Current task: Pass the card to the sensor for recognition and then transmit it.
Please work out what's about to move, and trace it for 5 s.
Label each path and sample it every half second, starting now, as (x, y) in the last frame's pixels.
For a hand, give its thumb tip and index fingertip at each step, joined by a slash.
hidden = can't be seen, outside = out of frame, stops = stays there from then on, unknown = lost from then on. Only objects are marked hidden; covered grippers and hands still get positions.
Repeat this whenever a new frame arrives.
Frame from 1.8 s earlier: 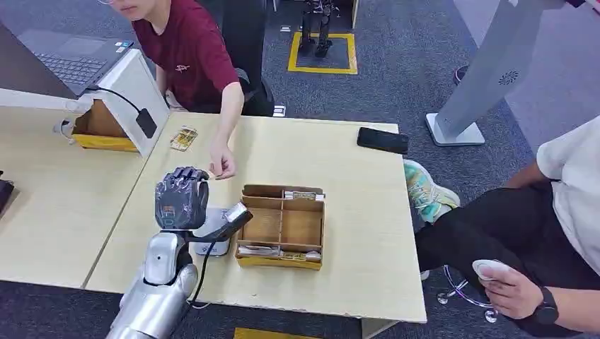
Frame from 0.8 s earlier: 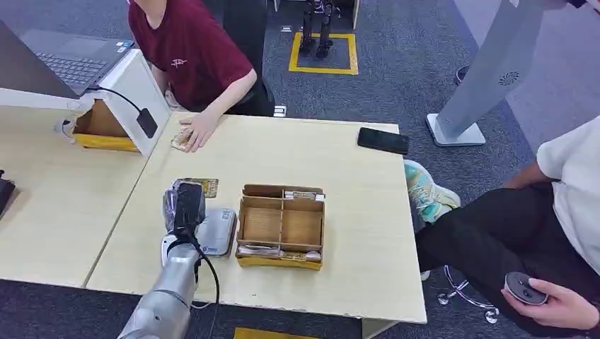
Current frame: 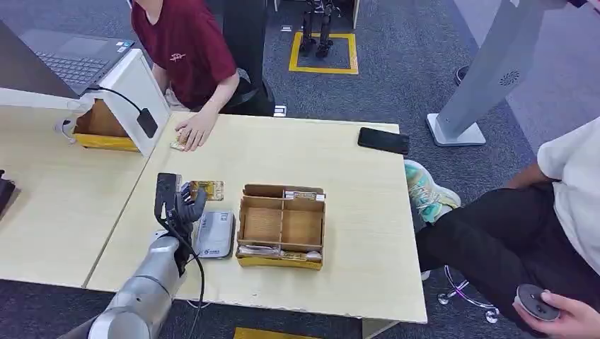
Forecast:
yellow printed card: (206, 190) (202, 189) (195, 187) (184, 188) (179, 193) (178, 199) (181, 201) (186, 205) (189, 209) (185, 211) (178, 210)
light grey card reader: (215, 233) (215, 233) (215, 233) (212, 229) (202, 214) stops
computer mouse: (538, 302) (551, 311) (565, 319) (581, 326) hidden (598, 314) (595, 313) (588, 312) (576, 317) (562, 323) (554, 325)
robot hand: (202, 189)/(190, 186) (197, 188)/(185, 185) (191, 186)/(179, 184) (178, 187)/(167, 185) (172, 193)/(162, 190) (172, 197)/(160, 195) (176, 199)/(163, 197) (181, 203)/(169, 200) (184, 207)/(172, 203) (179, 209)/(169, 204) (172, 209)/(162, 203)
human hand on the left: (176, 128)/(179, 142) (175, 125)/(182, 143) (179, 142)/(193, 159) (197, 215)/(230, 214) (199, 190)/(225, 207) (197, 191)/(224, 207) (195, 193)/(231, 206) (194, 193)/(230, 205) stops
human hand on the right: (542, 296)/(514, 304) (556, 304)/(526, 312) (572, 311)/(541, 320) (591, 317)/(565, 327) (598, 318)/(591, 329) (598, 306)/(591, 317) (598, 305)/(583, 316) (596, 304)/(571, 313) (582, 309)/(556, 318) (563, 313)/(542, 326) (553, 312)/(535, 328)

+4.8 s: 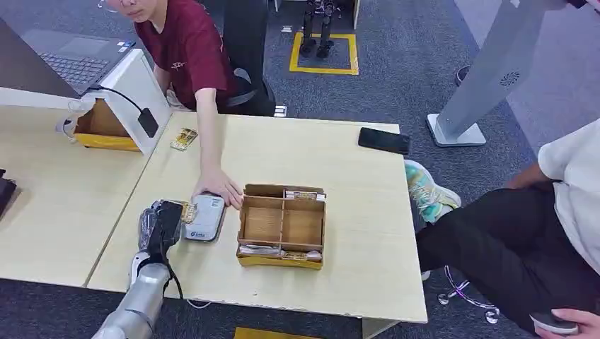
yellow printed card: (181, 211) (172, 210) (183, 208) (168, 184) (155, 168) (157, 168) (181, 142) (177, 136) (167, 135) stops
yellow printed card: (184, 139) (184, 139) (184, 139) (184, 139) (184, 139) (184, 139) (184, 139) (176, 138) (167, 137) stops
computer mouse: (554, 324) (555, 326) (581, 316) (573, 303) (551, 291) (553, 291) hidden hidden hidden hidden hidden
robot hand: (174, 209)/(164, 203) (168, 209)/(159, 202) (179, 206)/(169, 203) (163, 184)/(152, 181) (150, 167)/(137, 167) (152, 167)/(140, 167) (181, 165)/(146, 147) (216, 193)/(181, 157) (253, 229)/(223, 174) (260, 243)/(245, 190) (260, 251)/(261, 206)
human hand on the left: (193, 197)/(230, 205) (193, 198)/(230, 205) (193, 197)/(230, 205) (190, 200)/(230, 205) (189, 150)/(172, 157) (168, 158)/(172, 168) (190, 138)/(193, 145) (182, 131)/(183, 139) (166, 128)/(167, 136) (163, 128)/(163, 138) (162, 130)/(162, 142)
human hand on the right: (553, 312)/(535, 328) (553, 313)/(535, 329) (590, 310)/(561, 319) (573, 288)/(548, 307) (548, 277)/(529, 294) (551, 278)/(531, 293) outside outside outside outside outside

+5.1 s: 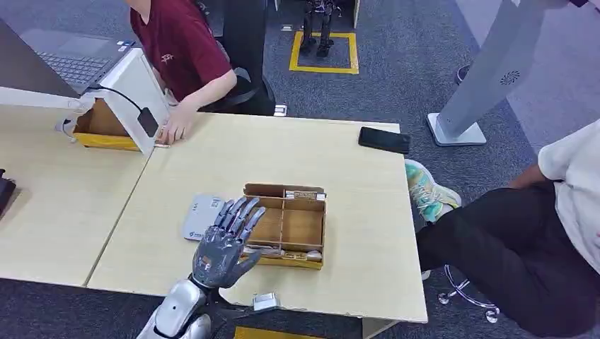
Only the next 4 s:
yellow printed card: (260, 250) (260, 250) (260, 250) (260, 250) (260, 250) (258, 245) (253, 220) (231, 156) (200, 116)
robot hand: (260, 253)/(264, 209) (259, 255)/(264, 210) (259, 256)/(265, 215) (259, 256)/(265, 222) (259, 255)/(264, 233) (257, 245)/(261, 237) (252, 217)/(255, 210) (227, 148)/(232, 143) (197, 110)/(201, 104)
human hand on the left: (162, 130)/(162, 142) (159, 134)/(163, 144) (158, 134)/(163, 144) (158, 131)/(162, 144) (158, 131)/(162, 143) (157, 128)/(160, 141) (160, 121)/(160, 135) (175, 113)/(180, 121) (199, 111)/(208, 120)

